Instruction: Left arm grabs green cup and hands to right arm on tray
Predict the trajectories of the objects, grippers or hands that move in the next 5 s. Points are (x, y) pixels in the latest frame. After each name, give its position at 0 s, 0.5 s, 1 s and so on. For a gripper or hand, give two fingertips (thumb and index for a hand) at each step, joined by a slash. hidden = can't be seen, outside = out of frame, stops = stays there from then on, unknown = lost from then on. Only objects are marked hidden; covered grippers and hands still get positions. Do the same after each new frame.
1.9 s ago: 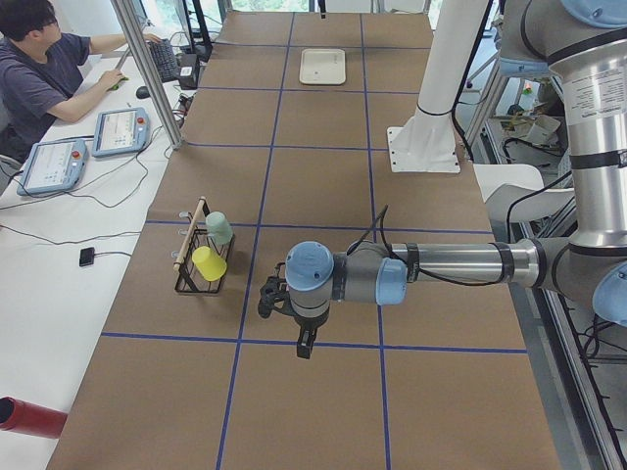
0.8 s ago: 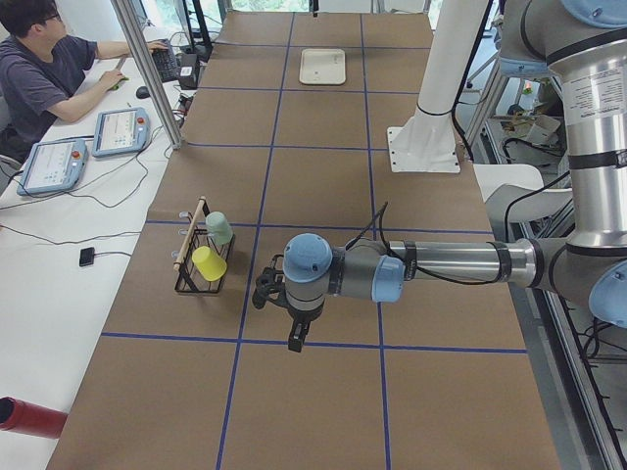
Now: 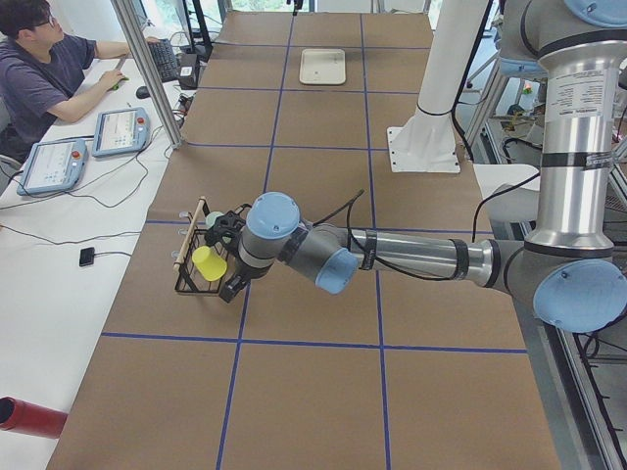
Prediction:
hand on the right: (152, 43)/(160, 41) (112, 39)/(114, 34) (73, 35)/(67, 27) (74, 37)/(66, 27) outside outside outside outside outside outside outside
robot's left gripper: (230, 295)/(255, 269) (229, 273)/(252, 247) (235, 241)/(252, 216) (223, 229)/(236, 205) (206, 226)/(218, 203) (201, 221)/(215, 199) (202, 223)/(218, 203) (204, 226)/(220, 205) (209, 227)/(225, 208) (209, 230)/(225, 211) (210, 233)/(225, 216)

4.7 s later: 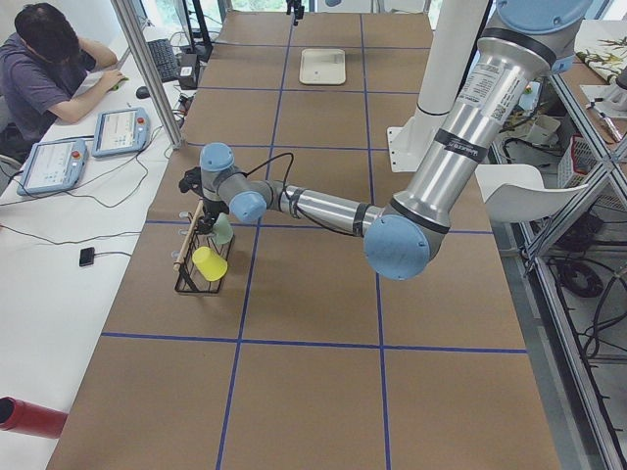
pale green cup: (221, 228) (220, 228) (219, 221) (219, 203) (230, 186) (239, 173) hidden hidden hidden hidden hidden
hand on the left: (120, 73)/(128, 78) (120, 73)/(128, 78) (120, 73)/(128, 78) (120, 73)/(128, 78) (120, 73)/(128, 78) (120, 75)/(129, 80) (122, 83)/(130, 87) (124, 90)/(132, 95) (123, 92)/(130, 96) (119, 90)/(127, 93) (116, 87)/(123, 91)
robot's left gripper: (209, 233)/(226, 215) (210, 233)/(224, 217) (206, 228)/(218, 214) (208, 207)/(221, 193) (226, 190)/(237, 175) (235, 171)/(243, 154) (253, 147)/(257, 128) (268, 122)/(271, 102) (289, 97)/(290, 76) (303, 85)/(304, 65) (318, 83)/(318, 63)
robot's right gripper: (295, 24)/(288, 14) (295, 23)/(288, 13) (295, 23)/(288, 13) (295, 23)/(288, 13) (294, 24)/(287, 14) (290, 36)/(286, 28) (285, 38)/(283, 36) (285, 30)/(283, 37) (299, 30)/(294, 44) (320, 33)/(313, 54) (326, 27)/(319, 51)

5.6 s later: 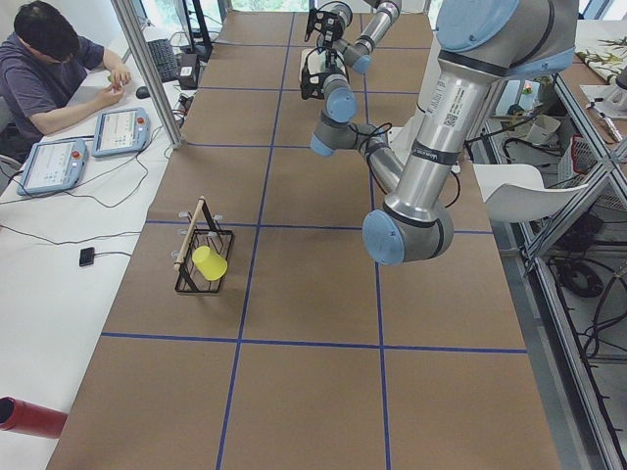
pale green cup: (316, 66) (316, 65) (316, 63) (317, 62) (317, 59) (318, 57) (315, 56) (310, 55) (296, 55) (274, 55) (271, 48)
robot's left gripper: (327, 75)/(327, 55) (326, 74)/(327, 55) (326, 73)/(327, 53) (326, 74)/(327, 54) (327, 71)/(328, 52) (327, 70)/(328, 50) (325, 73)/(327, 46) (317, 79)/(321, 51) (315, 82)/(319, 54) (312, 95)/(314, 68) (301, 115)/(304, 89)
robot's right gripper: (327, 27)/(322, 54) (327, 26)/(322, 53) (327, 27)/(322, 54) (327, 28)/(322, 54) (325, 34)/(322, 53) (325, 40)/(323, 50) (323, 45)/(323, 47) (316, 45)/(315, 46) (290, 55)/(290, 56) (268, 49)/(268, 50) (264, 43)/(264, 43)

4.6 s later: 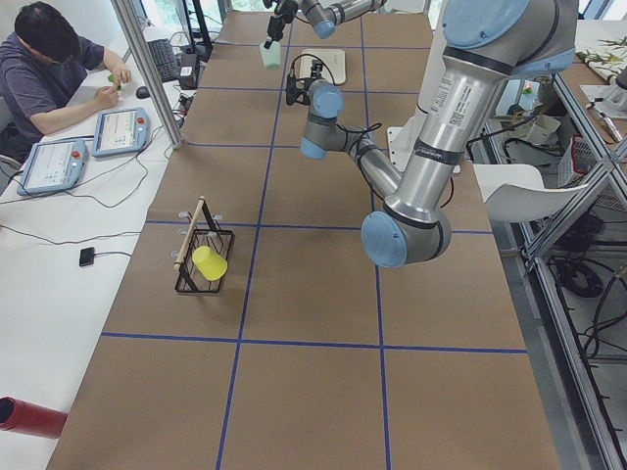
pale green cup: (270, 55) (271, 46) (283, 40) (295, 38) (305, 39) (308, 45) (311, 51) (314, 56) (320, 57) (321, 61) (321, 62)
robot's left gripper: (310, 98)/(313, 70) (299, 119)/(302, 93) (288, 140)/(295, 117) (286, 165)/(297, 145) (275, 209)/(290, 189) (276, 280)/(290, 253) (280, 326)/(294, 291) (300, 344)/(310, 308) stops
robot's right gripper: (266, 47)/(266, 48) (265, 42)/(266, 42) (278, 39)/(278, 38) (293, 37)/(293, 37) (302, 39)/(302, 39) (305, 46)/(305, 45) (307, 49)/(307, 49) (311, 56)/(312, 55) (318, 55)/(318, 55) (319, 60)/(320, 55) (319, 57)/(320, 47)

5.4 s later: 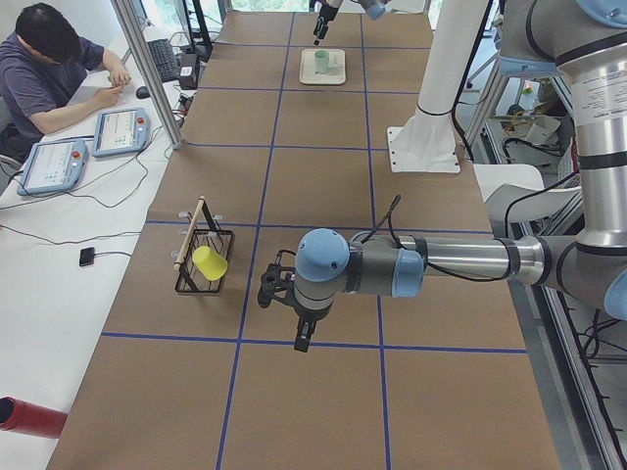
robot's right gripper: (315, 44)/(314, 34) (310, 19)/(307, 10) (311, 4)/outside (319, 4)/outside (330, 7)/outside stops

